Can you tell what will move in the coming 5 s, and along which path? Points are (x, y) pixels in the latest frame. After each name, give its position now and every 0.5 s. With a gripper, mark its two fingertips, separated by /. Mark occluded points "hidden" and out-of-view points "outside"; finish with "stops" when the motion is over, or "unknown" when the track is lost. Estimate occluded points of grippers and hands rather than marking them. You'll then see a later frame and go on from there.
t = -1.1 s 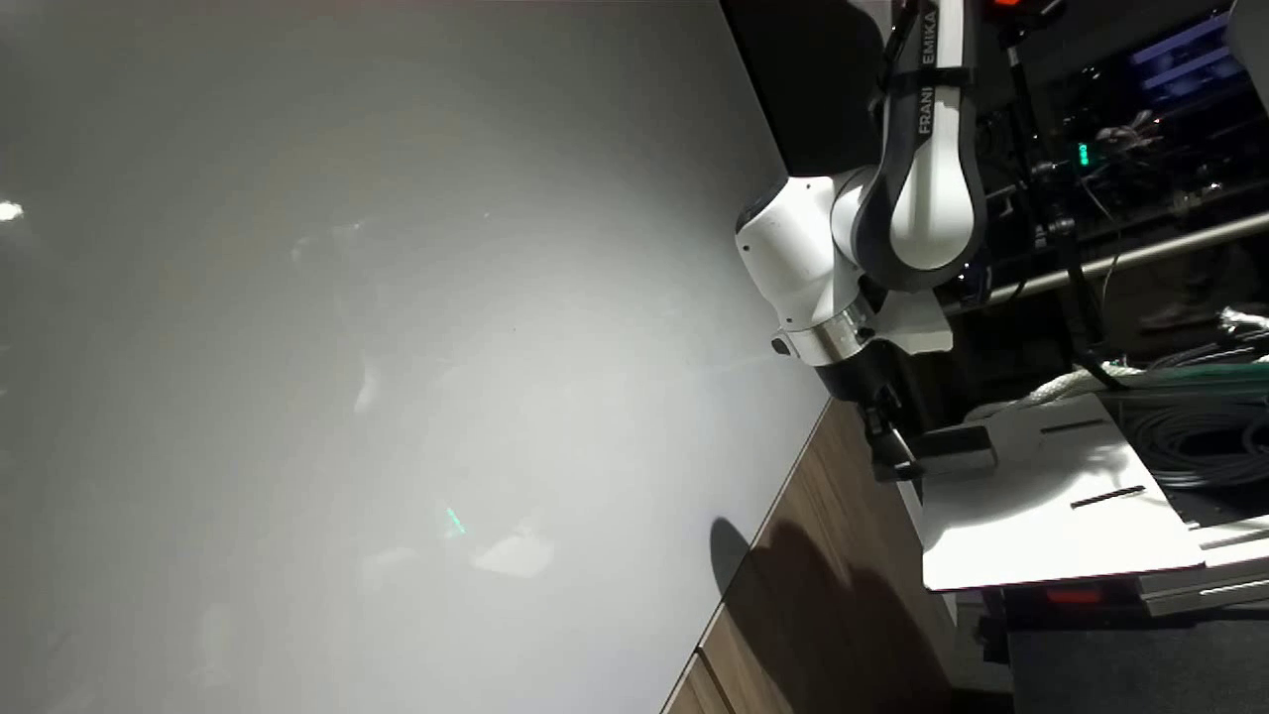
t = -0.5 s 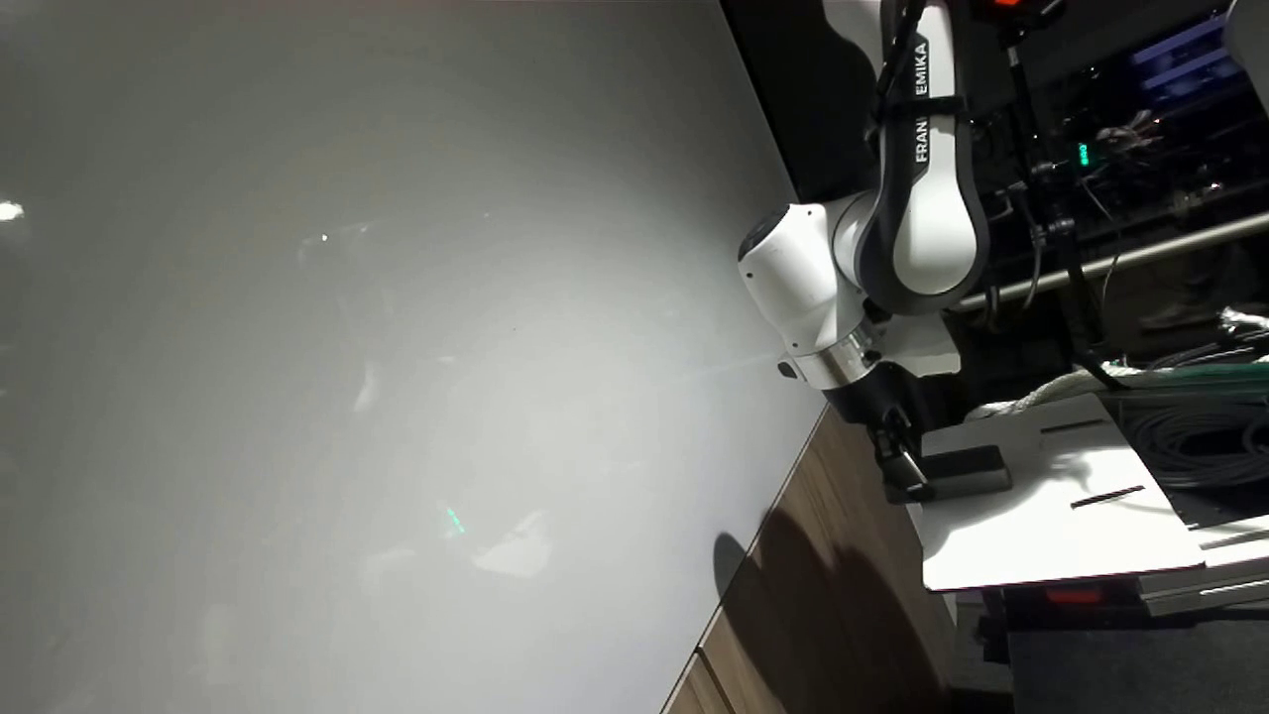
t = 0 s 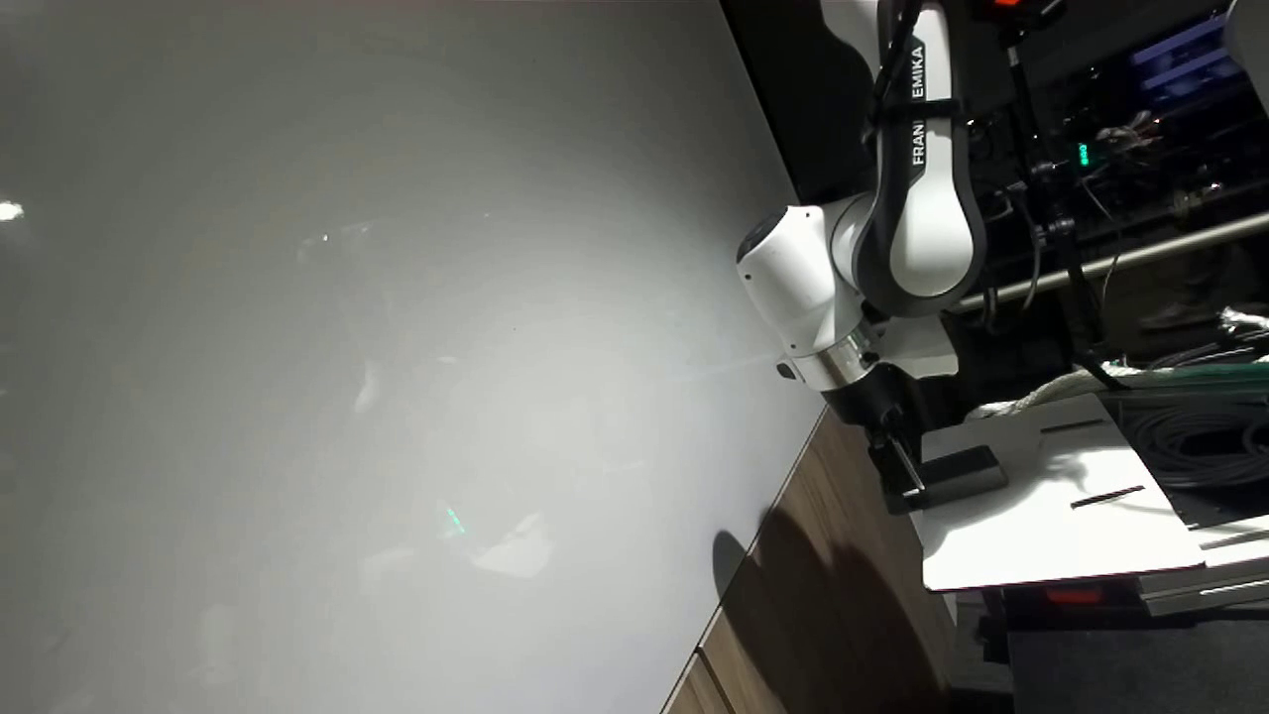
gripper: (908, 455)/(922, 502) (903, 453)/(915, 501) (899, 453)/(912, 501) (915, 467)/(927, 504) (919, 473)/(926, 502) (925, 472)/(927, 502) (922, 462)/(921, 507) (910, 451)/(910, 504) (836, 389)/(832, 438) (800, 307)/(791, 343) (812, 270)/(805, 299)

